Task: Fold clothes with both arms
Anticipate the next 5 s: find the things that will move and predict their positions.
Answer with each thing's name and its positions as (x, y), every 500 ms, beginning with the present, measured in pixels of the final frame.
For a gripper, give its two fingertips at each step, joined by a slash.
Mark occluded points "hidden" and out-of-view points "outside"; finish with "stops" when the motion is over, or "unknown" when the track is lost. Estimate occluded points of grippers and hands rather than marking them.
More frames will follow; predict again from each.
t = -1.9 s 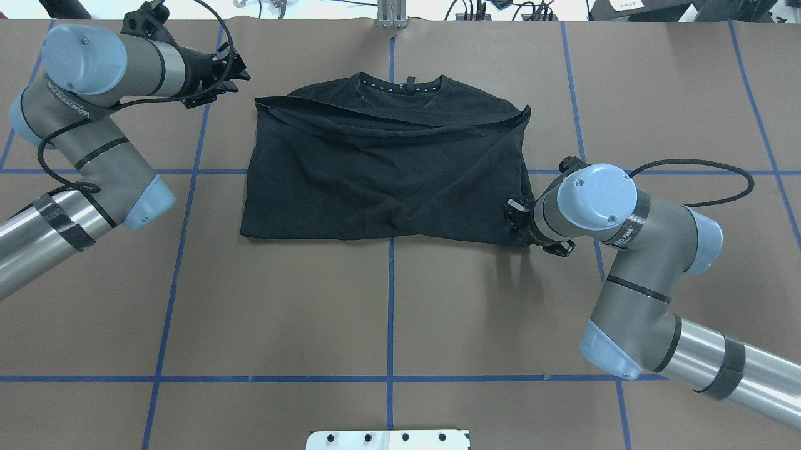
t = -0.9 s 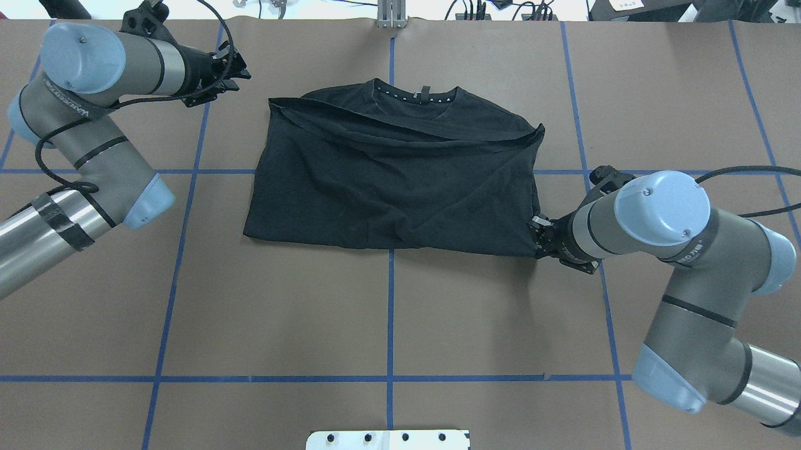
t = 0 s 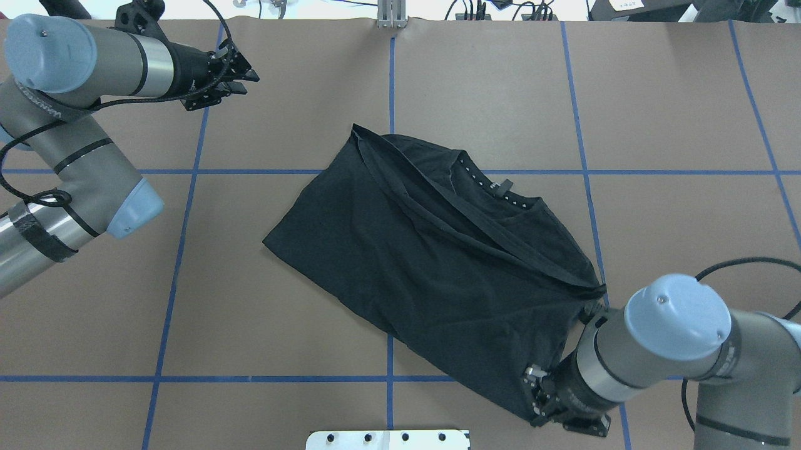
black T-shirt: (446, 262) (452, 292) (452, 292) (452, 292) (452, 292) (452, 292) (452, 292) (447, 286) (432, 269) (418, 252) (406, 236)
robot's left gripper: (245, 88)/(257, 77) (247, 103)/(260, 90) (242, 163)/(260, 148) (254, 227)/(274, 214) (262, 252)/(281, 240) (264, 257)/(282, 246) (266, 257)/(282, 248) (272, 255)/(278, 252) (277, 243)/(278, 242) (274, 165)/(275, 165) (296, 89)/(297, 89)
robot's right gripper: (538, 417)/(538, 417) outside (513, 388)/(558, 425) (505, 296)/(548, 338) (497, 253)/(538, 293) (498, 251)/(539, 290) (501, 250)/(540, 289) (501, 250)/(541, 289) (501, 251)/(541, 289) (500, 248)/(540, 287) (502, 231)/(540, 271)

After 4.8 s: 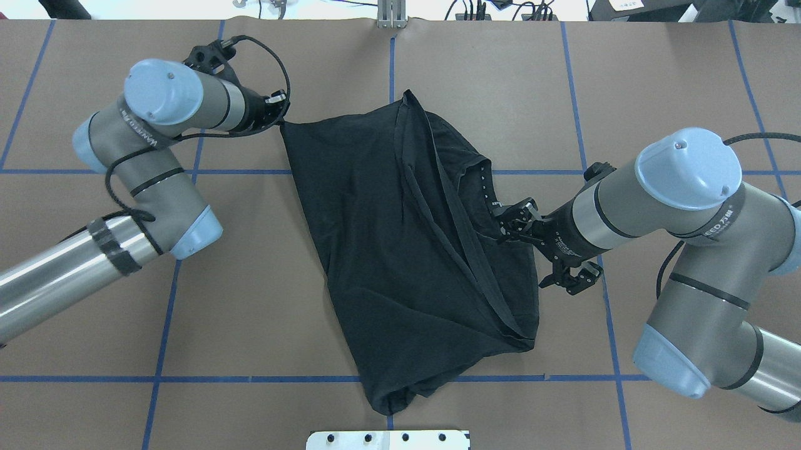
black T-shirt: (411, 243) (402, 228) (393, 214) stops
robot's left gripper: (281, 121)/(282, 120) (312, 67)/(312, 67) (299, 66)/(314, 59) (241, 98)/(276, 83) (196, 121)/(231, 109) (171, 137)/(206, 124) (170, 139)/(205, 126) (171, 140)/(206, 128) (173, 140)/(208, 127) stops
robot's right gripper: (502, 242)/(541, 281) (503, 223)/(540, 262) (482, 222)/(519, 259) (446, 266)/(492, 289) (438, 309)/(475, 302) (442, 314)/(462, 300) (442, 318)/(457, 308) (448, 318)/(457, 312) (449, 320)/(456, 315) (454, 316)/(454, 316) (482, 321)/(482, 321)

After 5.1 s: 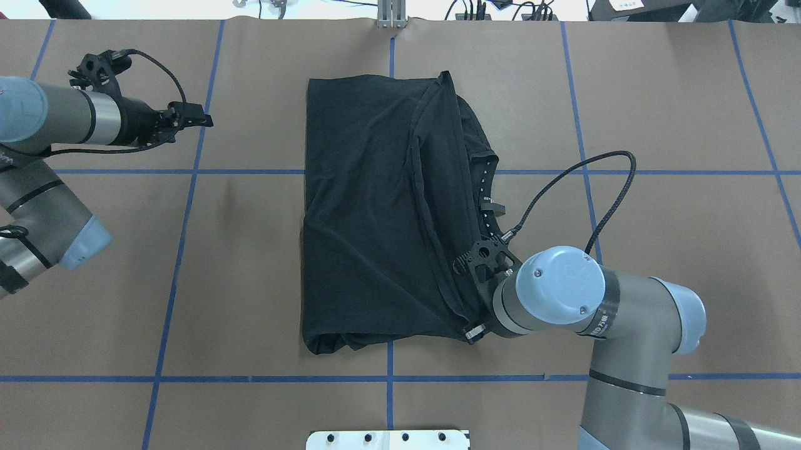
black T-shirt: (393, 212) (399, 223) (400, 225) stops
robot's right gripper: (485, 323)/(485, 323) (496, 335)/(496, 335) (482, 331)/(504, 319) (461, 330)/(494, 313) (461, 326)/(478, 314) (461, 325)/(479, 312) (458, 325)/(475, 312) (459, 326)/(474, 314) (467, 320)/(467, 320) (479, 312)/(479, 312) (502, 327)/(502, 327)

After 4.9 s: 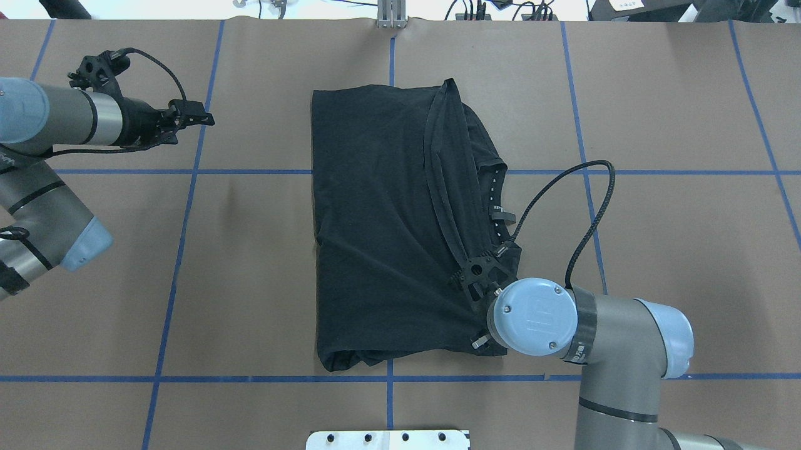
robot's right gripper: (498, 325)/(498, 325) (506, 342)/(506, 342) (495, 349)/(517, 336) (482, 344)/(513, 344) (478, 337)/(506, 352) (483, 337)/(516, 356) (482, 334)/(515, 355) (480, 329)/(511, 351) (478, 325)/(509, 347) (481, 325)/(509, 345) (490, 332)/(499, 338)

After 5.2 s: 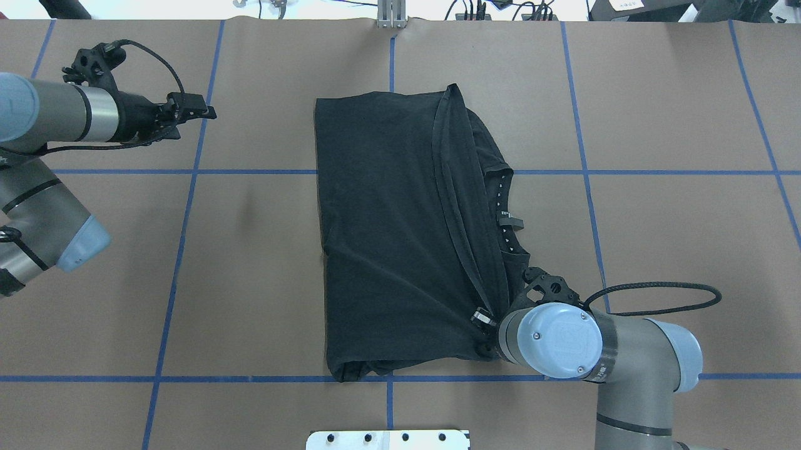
robot's left gripper: (180, 133)/(214, 114) (184, 132)/(217, 112) (230, 169)/(257, 136) (261, 242)/(288, 205) (286, 299)/(314, 261) (300, 343)/(328, 312) (311, 376)/(335, 350) (322, 378)/(344, 354) (331, 372)/(340, 362) (336, 366)/(337, 365) (327, 376)/(328, 375)

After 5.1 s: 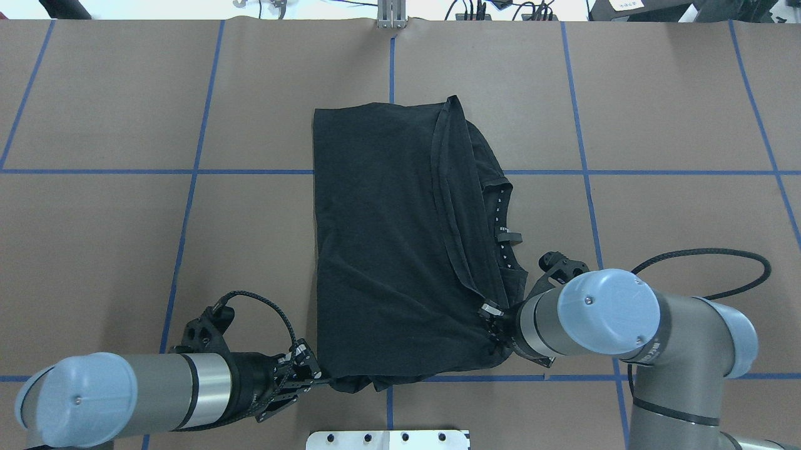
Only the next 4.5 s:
black T-shirt: (409, 246) (405, 254) (403, 216) (402, 207) (398, 198) (391, 190) stops
robot's left gripper: (326, 378)/(327, 376) (318, 354)/(318, 353) (317, 239)/(318, 238) (302, 172)/(303, 171) (298, 133)/(299, 132) (280, 102)/(286, 94) (256, 83)/(277, 56) (202, 91)/(233, 78) (68, 85)/(104, 96) outside
robot's right gripper: (498, 339)/(500, 340) (510, 312)/(511, 314) (488, 225)/(489, 226) (476, 177)/(477, 178) (464, 145)/(465, 146) (445, 108)/(466, 125) (448, 82)/(483, 110) (526, 88)/(566, 110) (647, 107)/(696, 116) (762, 161)/outside

